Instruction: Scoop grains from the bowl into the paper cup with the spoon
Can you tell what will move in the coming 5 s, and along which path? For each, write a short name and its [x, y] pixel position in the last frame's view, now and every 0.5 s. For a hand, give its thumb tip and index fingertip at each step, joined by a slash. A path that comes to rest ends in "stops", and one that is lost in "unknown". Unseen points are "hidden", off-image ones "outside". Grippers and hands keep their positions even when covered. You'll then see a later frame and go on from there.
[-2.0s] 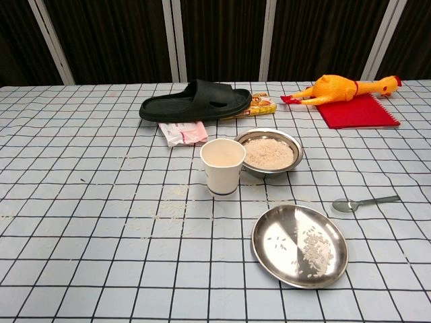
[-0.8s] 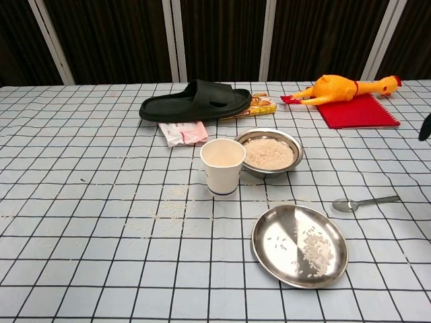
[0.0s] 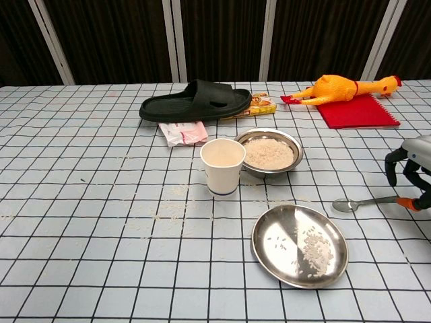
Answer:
translucent gray plastic spoon: [364, 203] [364, 203] [364, 203] [364, 203] [363, 203] [364, 195] [376, 140] [333, 110] [305, 121] [294, 132] [292, 141]
five-fingered robot hand: [397, 200]/[393, 185] [387, 207]/[384, 193] [385, 203]/[380, 193] [383, 206]/[378, 195] [380, 205]/[378, 200] [381, 198]/[379, 192] [394, 143]/[393, 137] [353, 108]/[352, 102] [321, 117]/[318, 111] [307, 126]/[304, 120] [304, 135]/[300, 129]

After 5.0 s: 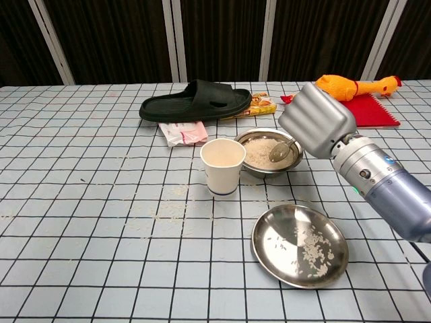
translucent gray plastic spoon: [292, 141] [295, 140] [288, 145] [285, 148] [286, 149] [287, 150] [287, 141] [283, 133] [275, 127] [260, 127] [244, 127]
five-fingered robot hand: [304, 135]/[300, 129] [306, 133]/[304, 127] [300, 139]/[297, 133] [299, 144]/[297, 138] [301, 148]/[299, 141] [304, 149]/[302, 143] [305, 141]/[303, 135] [302, 132]/[301, 126] [296, 125]/[295, 119] [282, 123]/[279, 117] [262, 120]/[259, 114]

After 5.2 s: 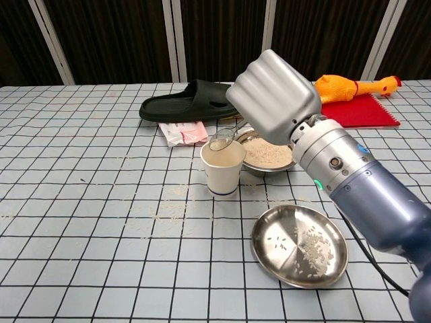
translucent gray plastic spoon: [238, 127] [240, 130] [241, 123] [247, 118] [254, 127] [252, 129] [252, 132] [251, 135] [253, 129] [281, 121] [302, 174]
five-fingered robot hand: [255, 118]/[251, 113] [256, 120]/[251, 114] [258, 113]/[253, 107] [264, 108]/[259, 102] [270, 117]/[265, 111] [268, 120]/[263, 114] [268, 122]/[263, 116] [267, 125]/[263, 119] [270, 119]/[266, 113] [299, 114]/[294, 106] [317, 169]/[312, 162]

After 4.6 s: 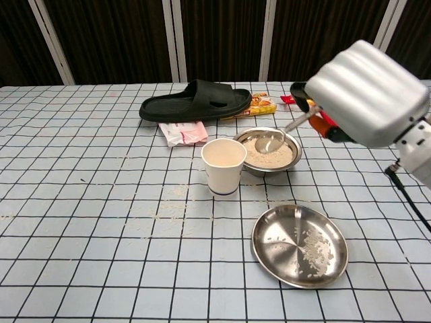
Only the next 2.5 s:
translucent gray plastic spoon: [294, 125] [304, 186] [306, 223] [303, 233] stops
five-fingered robot hand: [311, 118]/[306, 110] [319, 182]/[314, 174] [323, 215]/[311, 200] [344, 201]/[320, 173] outside outside

